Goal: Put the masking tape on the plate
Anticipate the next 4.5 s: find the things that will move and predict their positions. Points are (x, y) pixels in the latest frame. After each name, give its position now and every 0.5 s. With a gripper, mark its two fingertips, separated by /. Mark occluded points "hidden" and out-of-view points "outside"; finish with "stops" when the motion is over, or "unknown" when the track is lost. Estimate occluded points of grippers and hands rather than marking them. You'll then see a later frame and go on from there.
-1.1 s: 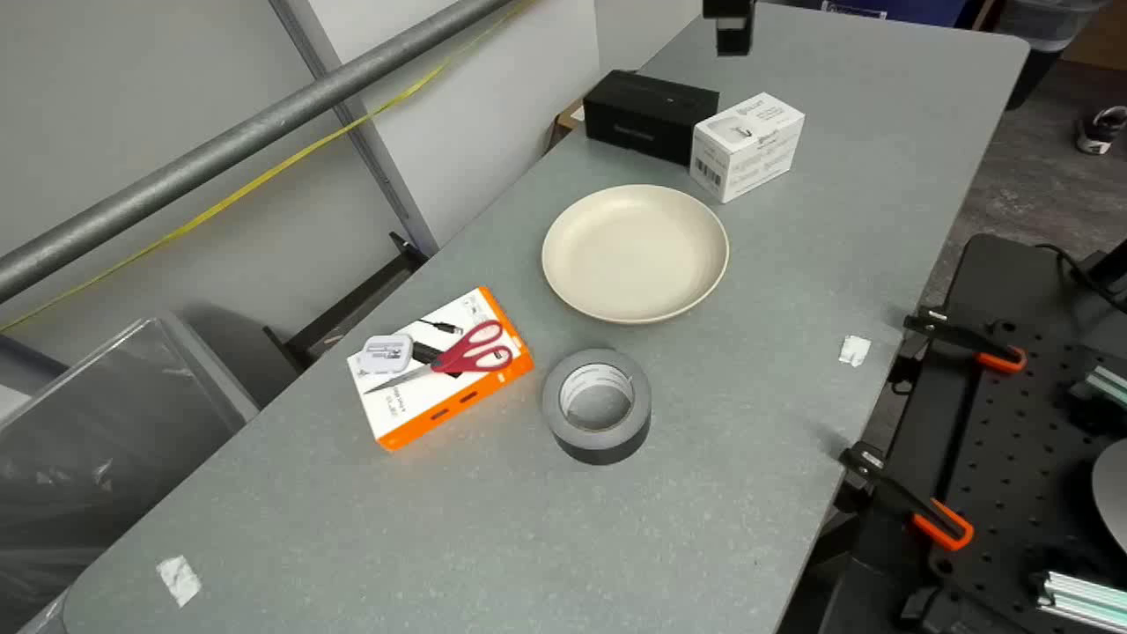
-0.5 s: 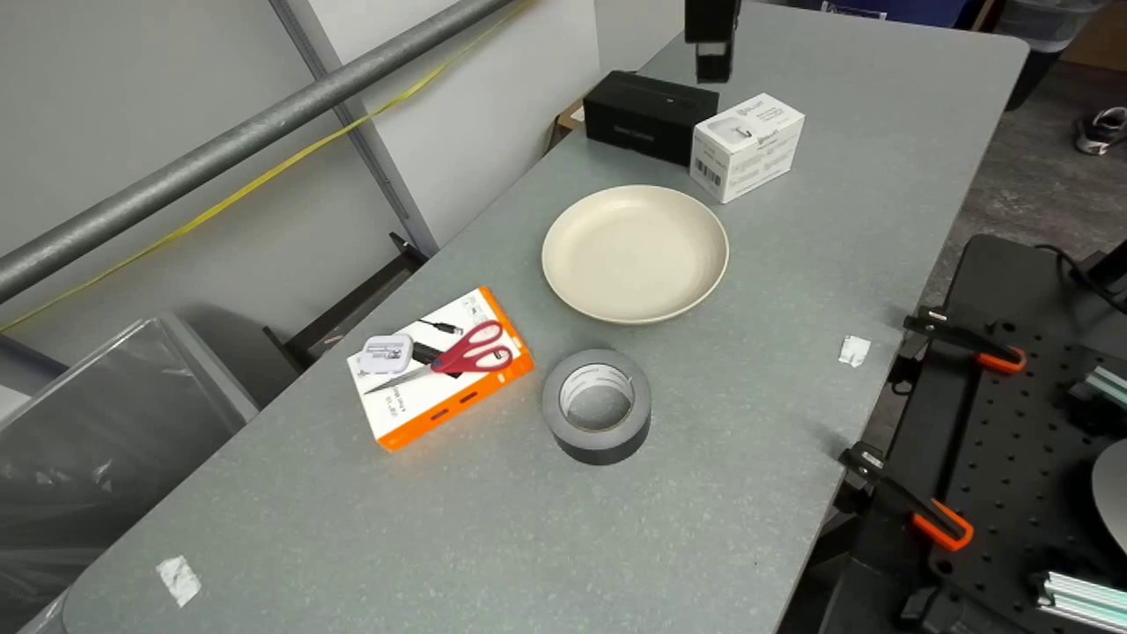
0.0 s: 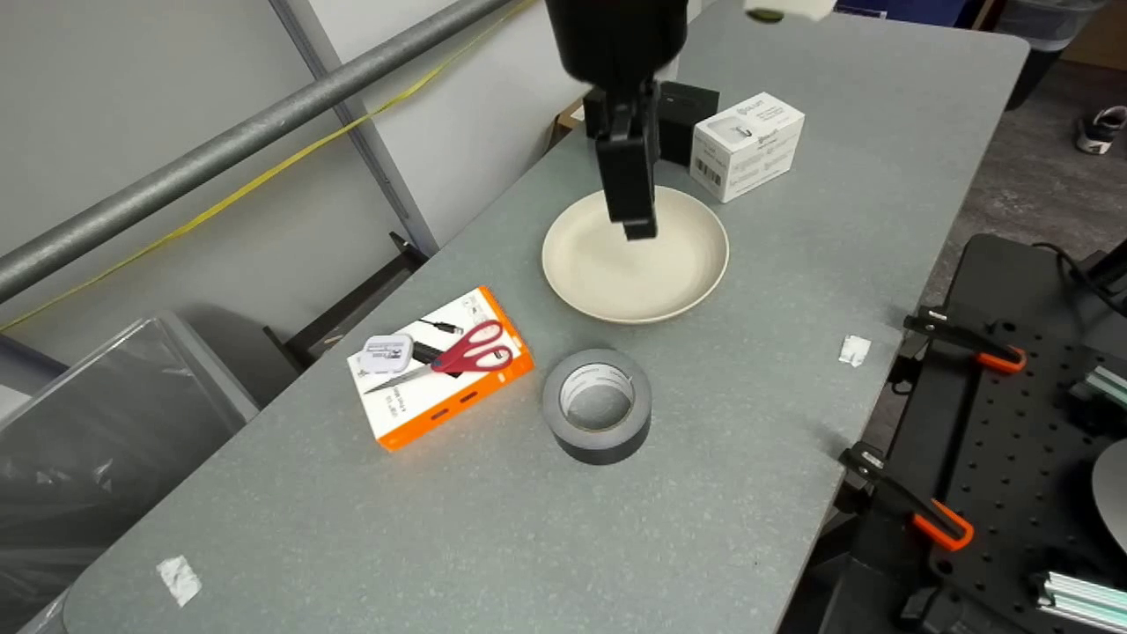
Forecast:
gray tape roll: (595, 405) (595, 405) (595, 405) (591, 405) (581, 404) (570, 403) (586, 331) (614, 235) (613, 246) (611, 255)
black robot gripper: (641, 236)/(639, 174) (639, 251)/(639, 188) (608, 320)/(624, 253) (585, 369)/(609, 308) (581, 373)/(597, 333) (578, 377)/(585, 358) (597, 305)/(608, 287) (633, 217)/(646, 201) (635, 231)/(650, 217) (622, 241)/(656, 220)

